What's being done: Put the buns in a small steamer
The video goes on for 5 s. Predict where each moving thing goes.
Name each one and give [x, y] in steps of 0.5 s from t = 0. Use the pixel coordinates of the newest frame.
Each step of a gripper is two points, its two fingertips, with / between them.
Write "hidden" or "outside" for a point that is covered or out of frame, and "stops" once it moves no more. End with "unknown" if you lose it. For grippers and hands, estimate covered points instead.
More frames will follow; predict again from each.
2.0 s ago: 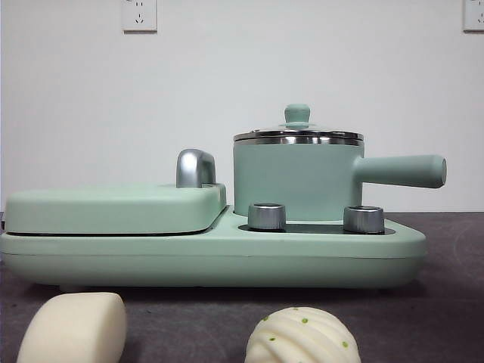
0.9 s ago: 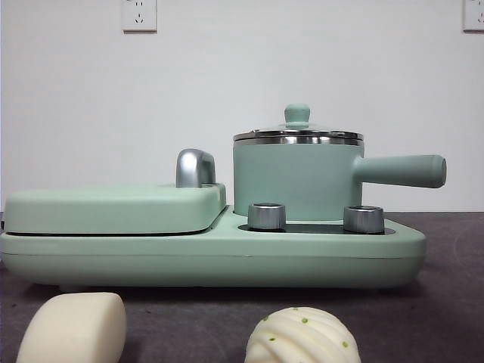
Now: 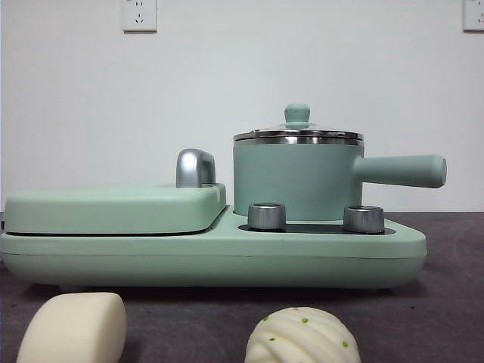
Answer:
glass lid with green knob: [298, 127] [298, 127] [298, 127] [298, 127] [298, 127] [298, 127] [298, 127] [298, 127] [297, 124] [282, 86] [220, 25]
left gripper: outside [43, 9]/[48, 5] [60, 23]/[79, 6] [101, 21]/[126, 3] [200, 63]/[226, 42] [265, 94]/[294, 79] [291, 114]/[320, 104] [295, 122]/[319, 116] [298, 118]/[312, 115] [281, 72]/[295, 69] [237, 9]/[250, 3]
right gripper: outside [433, 2]/[437, 6] [395, 17]/[415, 23] [394, 16]/[421, 27] [391, 12]/[423, 29] [390, 10]/[422, 27] [388, 7]/[420, 24] [388, 6]/[420, 23] [388, 6]/[420, 23] [388, 6]/[420, 23] [384, 4]/[416, 22]

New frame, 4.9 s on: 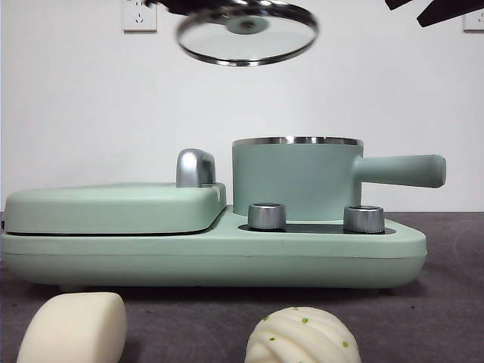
glass lid with green knob: [247, 30] [153, 11] [78, 1] [27, 0] [15, 2] [15, 4] [15, 4] [16, 5] [17, 7] [17, 10] [18, 15]
plain white bun: [73, 336] [73, 336] [73, 336] [73, 336] [73, 336] [73, 336] [83, 314] [153, 197] [222, 99] [272, 62] hidden
right gripper: [388, 6]/[420, 23] [373, 0]/[404, 20] [280, 22]/[311, 64] [134, 111]/[185, 129] [4, 287]/[106, 244] [12, 358]/[106, 324] [50, 336]/[109, 317] [126, 202]/[181, 201] [200, 90]/[250, 102] [256, 62]/[298, 74] [260, 118]/[299, 124]

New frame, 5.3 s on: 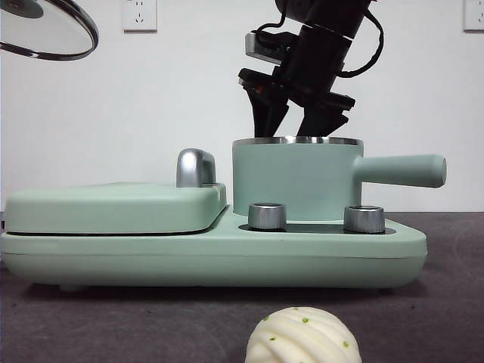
swirled bun with green specks: [302, 346] [302, 346] [302, 346] [302, 346] [302, 346] [302, 346] [315, 285] [345, 102] [331, 57] hidden hidden
right gripper: [262, 153]/[299, 154] [277, 69]/[320, 82] [277, 91]/[321, 108] [308, 201]/[338, 195] [272, 259]/[318, 234] [290, 349]/[323, 319] [321, 304]/[343, 286] [343, 110]/[380, 108] [322, 59]/[360, 67] [307, 99]/[343, 106] [297, 147]/[333, 151]

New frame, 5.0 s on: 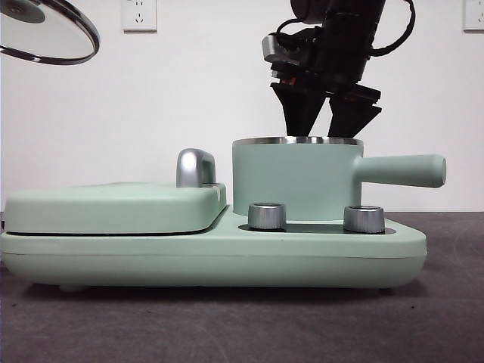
glass lid with green knob: [20, 23] [20, 23] [22, 28] [69, 44] [168, 62] [254, 87] [279, 107] [291, 121] [294, 123] stops
left gripper: outside outside outside [76, 22]/[90, 13] [172, 43]/[186, 35] [255, 71]/[269, 65] [279, 95]/[293, 90] [291, 111]/[305, 106] [294, 116]/[308, 111] [295, 119]/[309, 114] [296, 119]/[310, 115]
right gripper: [296, 149]/[333, 153] [292, 23]/[326, 38] [344, 52]/[380, 65] [402, 64]/[440, 76] [424, 41]/[463, 55] [426, 35]/[467, 51] [427, 35]/[467, 51] [428, 36]/[468, 51] stops

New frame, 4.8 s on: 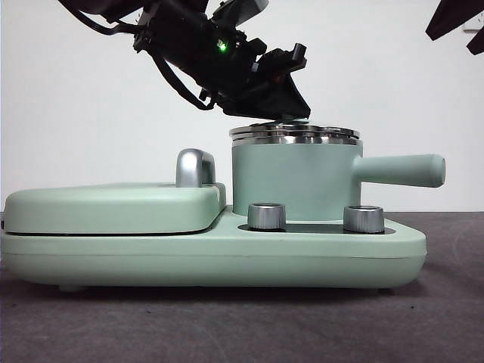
left gripper: [296, 119]/[309, 114] [297, 119]/[311, 115] [299, 122]/[314, 118] [298, 122]/[313, 119] [249, 85]/[281, 73] [172, 93]/[206, 73] [78, 89]/[117, 64] [65, 66]/[82, 54] [70, 59]/[76, 51] [70, 58]/[76, 51] outside
right gripper: [430, 37]/[470, 51] [431, 38]/[473, 52] [432, 39]/[474, 52] [432, 39]/[474, 52] [432, 39]/[474, 52] [406, 54]/[451, 69] [365, 51]/[410, 68] [367, 51]/[386, 59] [372, 49]/[378, 55] stops

